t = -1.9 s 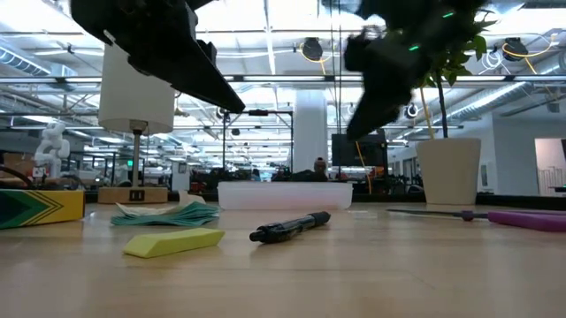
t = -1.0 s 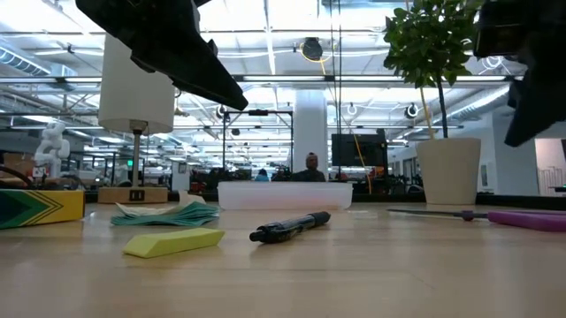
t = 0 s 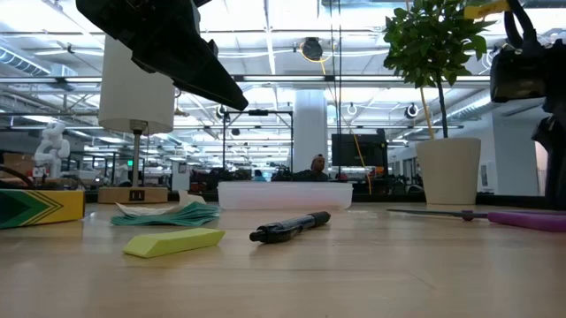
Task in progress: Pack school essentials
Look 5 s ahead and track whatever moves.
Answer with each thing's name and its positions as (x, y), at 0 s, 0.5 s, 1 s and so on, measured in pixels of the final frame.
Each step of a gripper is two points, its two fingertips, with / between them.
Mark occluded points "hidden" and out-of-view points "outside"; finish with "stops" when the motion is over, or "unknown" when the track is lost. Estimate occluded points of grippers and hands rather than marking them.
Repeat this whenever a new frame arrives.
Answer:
purple-handled scissors: (506, 218) (506, 218) (508, 197) (511, 176) (409, 121) (347, 98) (309, 106) (305, 146) (299, 164) (298, 173) (298, 177)
robot's left gripper: (246, 106)/(240, 98) (247, 105)/(241, 96) (251, 100)/(246, 91) (248, 104)/(242, 97) (243, 119)/(238, 116) (244, 122)/(243, 117) (238, 117)/(238, 109) (236, 113)/(237, 104) (239, 112)/(242, 102) (242, 110)/(246, 101) (244, 108)/(248, 98)
robot's right gripper: (556, 215)/(545, 217) (563, 249)/(549, 243) (554, 247)/(550, 245) (508, 190)/(505, 190) (425, 135)/(424, 136) (362, 94)/(362, 95) (322, 113)/(323, 114) (313, 154)/(314, 154) (306, 172)/(306, 172) (305, 179)/(306, 179) (301, 182)/(303, 182)

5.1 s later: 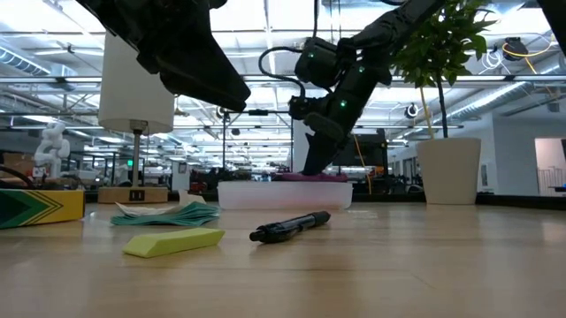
purple-handled scissors: (298, 178) (298, 201) stops
black pen: (291, 227) (291, 227) (291, 227) (291, 227) (294, 227) (291, 227) (281, 223) (277, 203) (283, 159) (290, 115) (293, 97)
robot's left gripper: (244, 108)/(248, 98) (247, 109)/(252, 99) (257, 129)/(264, 118) (294, 139)/(315, 134) (311, 183)/(347, 187) (294, 212)/(320, 218) (290, 217)/(305, 222) (294, 220)/(297, 222) (295, 210)/(299, 211) (310, 111)/(312, 110) (301, 95)/(302, 95)
robot's right gripper: (303, 184)/(305, 184) (301, 185)/(304, 185) (343, 144)/(342, 147) (388, 113)/(384, 115) (407, 111)/(401, 112) (410, 112)/(405, 113) stops

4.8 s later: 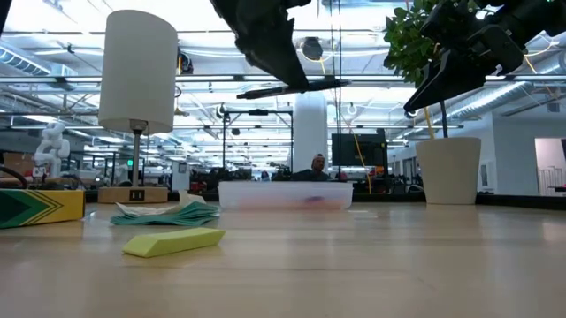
black pen: (294, 88) (293, 109) (292, 130) (288, 146) (290, 164) (289, 176) (287, 179) stops
robot's left gripper: (303, 90)/(305, 90) (295, 106)/(297, 106) (300, 127)/(302, 128) (295, 144)/(296, 144) (296, 160)/(298, 160) (293, 175)/(294, 177) (288, 175)/(292, 179) (292, 154)/(297, 156) (276, 132)/(279, 131) (260, 127)/(259, 123) (206, 123)/(199, 119)
robot's right gripper: (411, 112)/(405, 114) (411, 112)/(405, 114) (411, 112)/(405, 114) (410, 112)/(404, 114) (410, 111)/(404, 113) (410, 111)/(404, 113) (410, 111)/(404, 113) (410, 111)/(404, 113) (410, 111)/(404, 113) (408, 109)/(403, 112) (395, 105)/(395, 113)

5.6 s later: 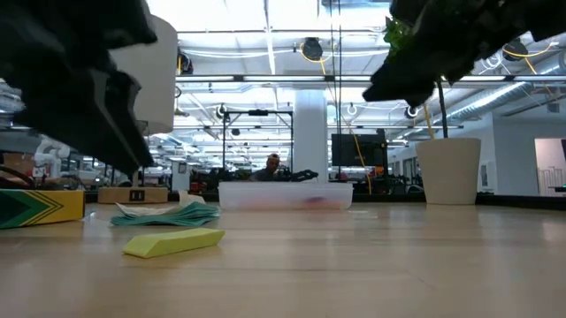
teal sticky note pad: (165, 213) (165, 213) (165, 213) (165, 213) (166, 214) (171, 215) (179, 216) (187, 216) (196, 214) stops
robot's left gripper: (153, 165)/(140, 172) (165, 178)/(162, 181) (147, 169)/(141, 174) (171, 182)/(168, 186) (163, 198)/(161, 203) (173, 212)/(169, 216) (187, 203)/(182, 206) (177, 175)/(172, 176) (183, 214)/(181, 217) (203, 183)/(201, 186) (189, 193)/(186, 196)
robot's right gripper: (367, 91)/(361, 104) (303, 107)/(296, 111) (270, 149)/(262, 144) (238, 174)/(232, 158) (220, 207)/(211, 186) (233, 228)/(215, 193) (239, 234)/(215, 195) (243, 235)/(216, 195) (247, 232)/(217, 191) (247, 232)/(216, 190) (247, 232)/(220, 194)

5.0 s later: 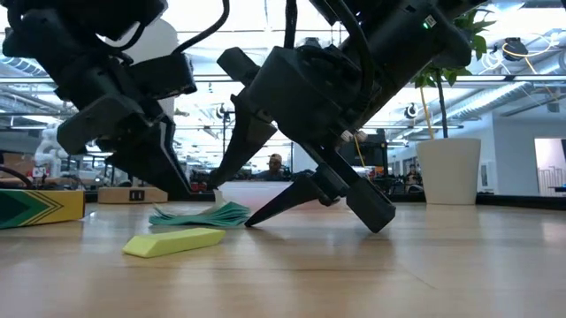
teal sticky note pad: (200, 214) (200, 214) (201, 214) (208, 214) (215, 214) (219, 214) (221, 215) (220, 215) (219, 216) (217, 217) (214, 218)
robot's left gripper: (189, 193)/(186, 196) (197, 193)/(195, 196) (199, 205)/(196, 208) (204, 226)/(201, 230) (203, 227)/(199, 232) (206, 226)/(202, 230) (216, 218)/(211, 222) (219, 215)/(215, 219) (222, 213)/(217, 216) stops
robot's right gripper: (247, 232)/(220, 194) (249, 232)/(223, 196) (251, 234)/(225, 199) (249, 235)/(223, 199) (251, 227)/(225, 191) (275, 228)/(248, 196) (261, 222)/(234, 188) (273, 230)/(243, 198) (266, 229)/(236, 196) (259, 238)/(234, 210) (254, 236)/(243, 224)

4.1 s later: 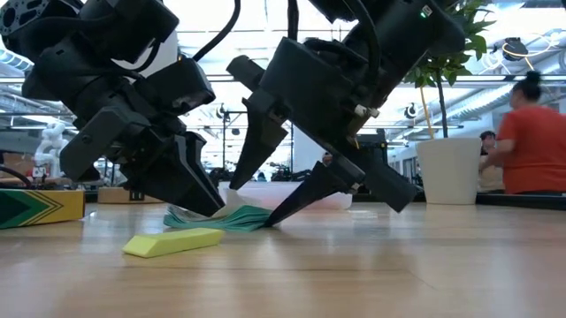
teal sticky note pad: (218, 216) (216, 217) (214, 218) (213, 213) (213, 208) (213, 208) (217, 211) (223, 214) (233, 216) stops
robot's left gripper: (222, 212)/(217, 216) (223, 211)/(218, 215) (223, 210)/(219, 214) (226, 208)/(221, 211) (234, 132)/(230, 135) (206, 121)/(189, 128) (220, 160)/(218, 161) (211, 219)/(211, 220) (212, 240)/(212, 241) stops
robot's right gripper: (264, 231)/(234, 197) (257, 237)/(236, 214) (252, 235)/(244, 226) (247, 232)/(247, 232) (247, 217)/(247, 216) (245, 215)/(245, 215) (245, 215)/(245, 215) (251, 221)/(240, 208) (266, 233)/(242, 203) (265, 233)/(254, 220) (261, 228)/(261, 228)

